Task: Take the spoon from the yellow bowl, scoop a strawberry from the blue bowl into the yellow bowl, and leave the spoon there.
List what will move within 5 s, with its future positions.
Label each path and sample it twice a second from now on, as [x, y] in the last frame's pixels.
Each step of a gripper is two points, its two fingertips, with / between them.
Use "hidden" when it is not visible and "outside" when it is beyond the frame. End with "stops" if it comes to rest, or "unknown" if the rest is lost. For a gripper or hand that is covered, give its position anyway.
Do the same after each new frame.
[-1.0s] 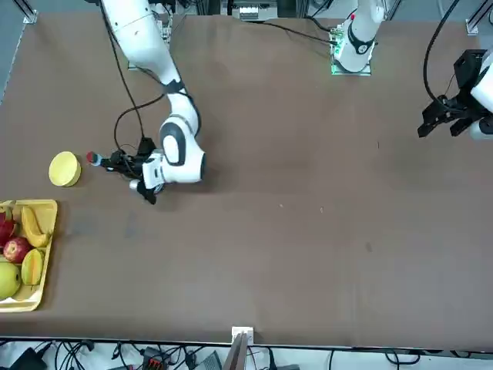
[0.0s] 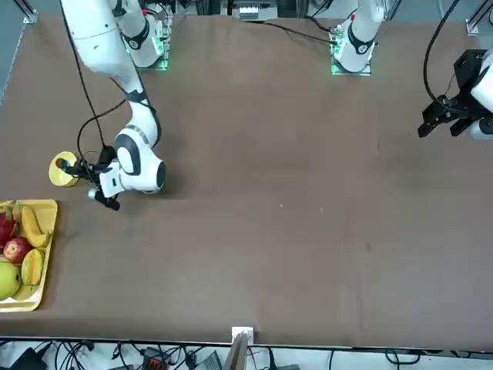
red strawberry: [59, 163] [56, 161] [56, 161] [57, 161] [58, 162] [61, 168] [64, 175] hidden hidden hidden hidden
left gripper: [65, 171]/[68, 168] [62, 172]/[64, 169] [62, 173]/[64, 171] [63, 176]/[66, 173] [66, 178]/[69, 176] [69, 181]/[72, 178] [71, 184]/[74, 181] [70, 184]/[74, 181] [68, 183]/[73, 180] [67, 182]/[72, 179] [63, 182]/[69, 179]

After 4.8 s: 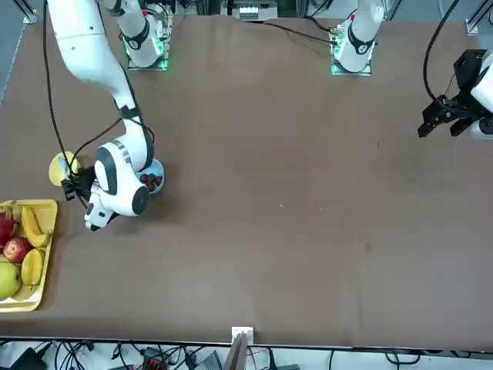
left gripper: [65, 183]/[71, 180] [61, 181]/[68, 179] [65, 180]/[70, 178] [65, 178]/[69, 176] [66, 180]/[69, 177] [66, 180]/[70, 177] [66, 178]/[70, 175] [65, 179]/[70, 177] [64, 185]/[73, 182] [53, 186]/[73, 185] [45, 181]/[74, 181]

